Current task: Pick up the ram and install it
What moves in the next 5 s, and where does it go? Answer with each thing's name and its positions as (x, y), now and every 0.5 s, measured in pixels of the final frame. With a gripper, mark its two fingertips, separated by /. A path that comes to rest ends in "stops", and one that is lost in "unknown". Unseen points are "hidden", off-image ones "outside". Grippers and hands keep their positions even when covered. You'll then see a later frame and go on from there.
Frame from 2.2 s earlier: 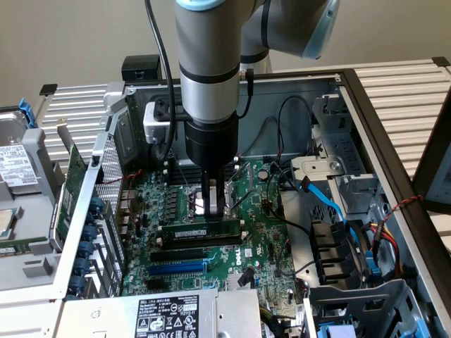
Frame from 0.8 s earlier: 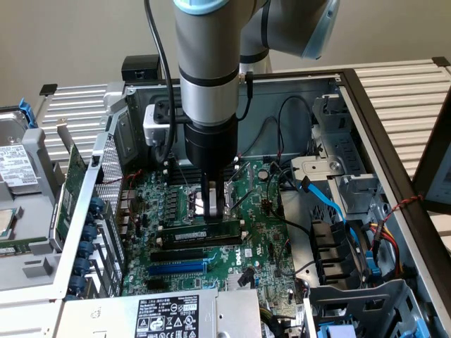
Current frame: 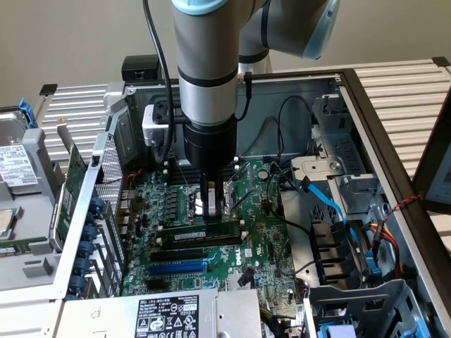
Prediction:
black two-finger gripper: (213, 232)/(213, 229) (213, 232)/(213, 229) (213, 233)/(213, 229) (213, 234)/(213, 229) (212, 238)/(211, 223) (212, 239)/(211, 219) (211, 238)/(210, 217) (211, 237)/(210, 216) (210, 233)/(210, 219) (209, 230)/(209, 222) (205, 228)/(205, 223)

